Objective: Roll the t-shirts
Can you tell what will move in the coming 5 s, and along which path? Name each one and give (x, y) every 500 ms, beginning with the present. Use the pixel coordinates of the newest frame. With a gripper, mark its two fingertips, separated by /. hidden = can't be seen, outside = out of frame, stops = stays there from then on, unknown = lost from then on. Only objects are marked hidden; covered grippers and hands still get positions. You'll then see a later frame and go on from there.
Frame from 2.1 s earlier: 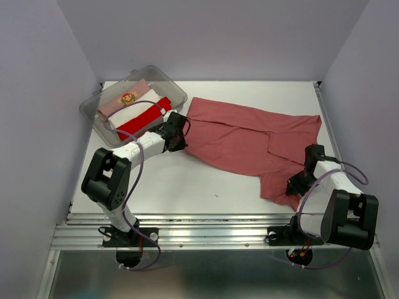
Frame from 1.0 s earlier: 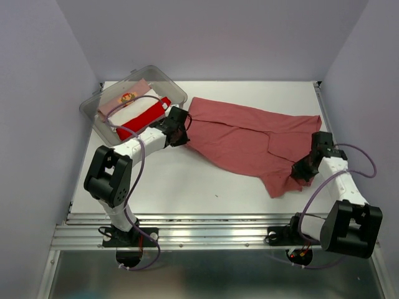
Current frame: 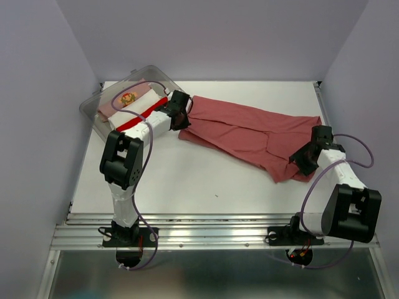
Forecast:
robot's left gripper: (184, 127)/(184, 127) (184, 127)/(184, 127) (184, 127)/(184, 127) (185, 118)/(185, 118) (186, 117)/(186, 117) (187, 118)/(187, 118) (186, 118)/(186, 118) (187, 117)/(187, 117) (185, 114)/(192, 113) (189, 120)/(196, 119) (189, 121)/(195, 120)
robot's right gripper: (291, 163)/(298, 171) (293, 166)/(299, 174) (297, 168)/(297, 168) (306, 153)/(306, 153) (314, 136)/(314, 136) (311, 129)/(311, 129) (311, 124)/(311, 124) (308, 123)/(308, 123) (305, 122)/(305, 122) (304, 117)/(304, 117) (295, 120)/(304, 131)

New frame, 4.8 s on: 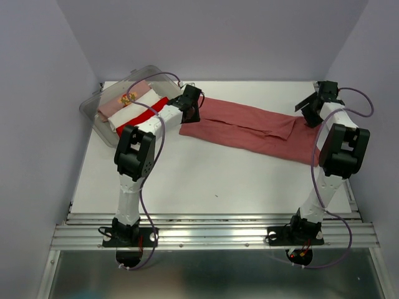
dusty red t-shirt: (253, 130) (253, 130) (253, 130) (253, 130) (253, 130) (253, 130) (249, 129) (241, 129) (237, 131) (240, 136) (242, 140)
robot's left gripper: (189, 121)/(196, 120) (189, 121)/(195, 120) (189, 122)/(195, 121) (189, 122)/(195, 121) (192, 120)/(194, 120) (193, 125)/(193, 125) (196, 144)/(196, 144) (207, 152)/(207, 152) (191, 134)/(191, 134) (193, 143)/(193, 143) (222, 180)/(222, 180)
robot's right gripper: (298, 112)/(307, 123) (286, 130)/(294, 141) (280, 132)/(284, 138) (279, 123)/(281, 126) (274, 109)/(278, 113) (295, 141)/(295, 141) (290, 122)/(290, 122) (275, 102)/(275, 103) (277, 121)/(277, 121) (270, 123)/(270, 123) (270, 110)/(271, 110)

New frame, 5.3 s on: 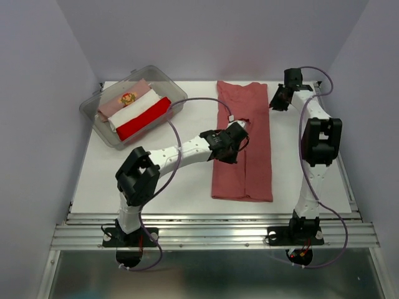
dusty red t-shirt: (243, 141) (243, 141) (243, 141) (243, 141) (243, 141) (244, 139) (244, 136) (244, 132) stops
robot's left gripper: (232, 161)/(232, 161) (210, 172)/(216, 173) (207, 188)/(213, 187) (210, 190)/(217, 189) (211, 192)/(216, 191) (216, 189)/(216, 189) (219, 172)/(219, 172) (217, 169)/(217, 169) (215, 170)/(216, 169) (213, 157)/(213, 157) (220, 176)/(220, 176)
robot's right gripper: (271, 107)/(273, 108) (265, 154)/(280, 163) (266, 183)/(275, 191) (267, 192)/(272, 197) (267, 193)/(271, 196) (269, 194)/(269, 194) (271, 178)/(271, 178) (272, 175)/(272, 175) (271, 169)/(272, 170) (271, 162)/(273, 163) (257, 182)/(257, 182)

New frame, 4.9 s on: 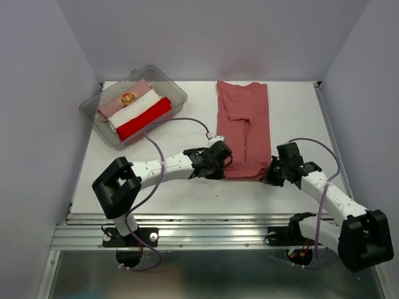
robot's left gripper: (221, 176)/(221, 176) (214, 168)/(214, 168) (211, 160)/(211, 160) (215, 165)/(215, 165) (222, 169)/(222, 169) (221, 164)/(221, 164) (219, 151)/(219, 151) (221, 161)/(221, 161) (221, 167)/(221, 167) (214, 160)/(214, 160) (209, 177)/(216, 176)
robot's right gripper: (259, 180)/(259, 180) (253, 178)/(253, 178) (252, 170)/(252, 170) (254, 157)/(254, 157) (263, 163)/(263, 163) (270, 164)/(270, 164) (270, 160)/(270, 160) (269, 163)/(269, 163) (268, 170)/(269, 170) (271, 161)/(278, 166) (271, 175)/(279, 181)

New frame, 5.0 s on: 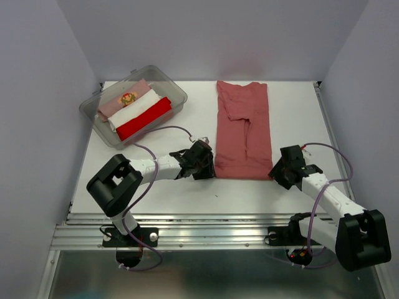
dusty red t-shirt: (243, 131) (243, 131) (243, 131) (237, 135) (235, 138) stops
robot's left gripper: (208, 177)/(216, 176) (211, 177)/(216, 176) (216, 176)/(216, 176) (205, 180)/(205, 180) (202, 188)/(202, 188) (201, 188)/(201, 188) (201, 185)/(201, 185) (201, 182)/(201, 182) (202, 181)/(202, 181) (204, 178)/(204, 178) (203, 184)/(203, 184)
robot's right gripper: (271, 175)/(279, 181) (272, 175)/(276, 179) (272, 179)/(272, 179) (263, 183)/(263, 183) (261, 190)/(265, 194) (258, 189)/(260, 191) (261, 189)/(261, 189) (264, 187)/(264, 187) (266, 185)/(266, 185) (267, 183)/(267, 183) (266, 180)/(267, 181)

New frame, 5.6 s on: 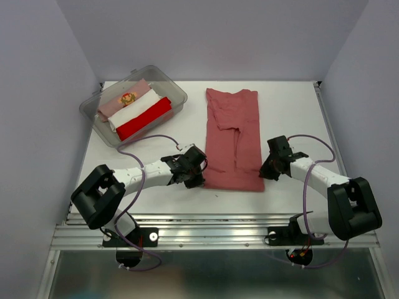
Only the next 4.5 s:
dusty red t-shirt: (233, 141) (233, 141) (233, 141) (233, 141) (233, 140) (234, 137) (234, 135) (234, 133) stops
robot's left gripper: (203, 184)/(203, 184) (203, 184)/(203, 184) (203, 184)/(203, 184) (203, 184)/(203, 184) (203, 183)/(203, 183) (204, 177)/(204, 177) (206, 167)/(206, 167) (205, 160)/(205, 160) (202, 155)/(209, 152) (211, 146)/(211, 146)
robot's right gripper: (261, 174)/(261, 174) (264, 168)/(265, 168) (260, 188)/(263, 190) (260, 190)/(260, 190) (264, 183)/(264, 183) (265, 177)/(265, 177) (265, 169)/(265, 169) (264, 162)/(264, 162) (259, 152)/(268, 157) (257, 152)/(257, 152)

